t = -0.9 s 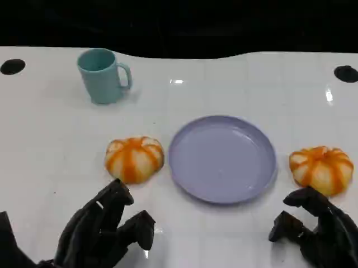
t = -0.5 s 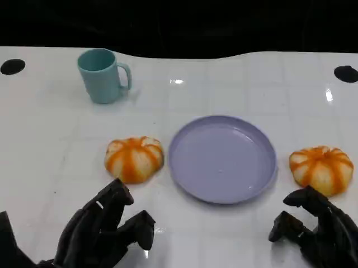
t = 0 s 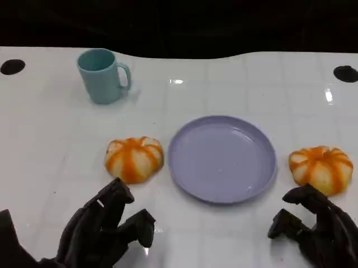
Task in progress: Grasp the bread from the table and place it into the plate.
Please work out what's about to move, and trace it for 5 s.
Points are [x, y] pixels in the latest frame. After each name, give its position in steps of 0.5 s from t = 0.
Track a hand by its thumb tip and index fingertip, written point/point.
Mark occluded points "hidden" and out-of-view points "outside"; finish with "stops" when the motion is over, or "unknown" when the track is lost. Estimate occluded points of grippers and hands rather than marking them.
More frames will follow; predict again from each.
orange striped bread roll: [135, 160] [135, 160] [135, 160] [135, 160] [135, 160] [135, 160] [135, 158] [137, 152] [151, 128] [183, 107] [217, 117]
left black robot hand: [147, 246]/[131, 201] [149, 240]/[133, 197] [139, 211]/[142, 161] [128, 183]/[151, 125] [133, 172]/[148, 127] [133, 172]/[145, 134] [133, 173]/[144, 141] [134, 168]/[146, 137] [146, 145]/[159, 114] [175, 126]/[190, 93] [204, 135]/[226, 102]

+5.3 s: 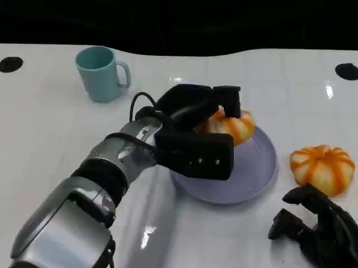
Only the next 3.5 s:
orange striped bread roll: [225, 129] [222, 145] [217, 169] stops
left black robot hand: [210, 146]/[234, 116] [207, 157]/[239, 128] [214, 150]/[231, 109] [206, 145]/[225, 100] [208, 142]/[228, 99] [188, 179]/[194, 136] [168, 216]/[159, 174] [152, 246]/[131, 203]

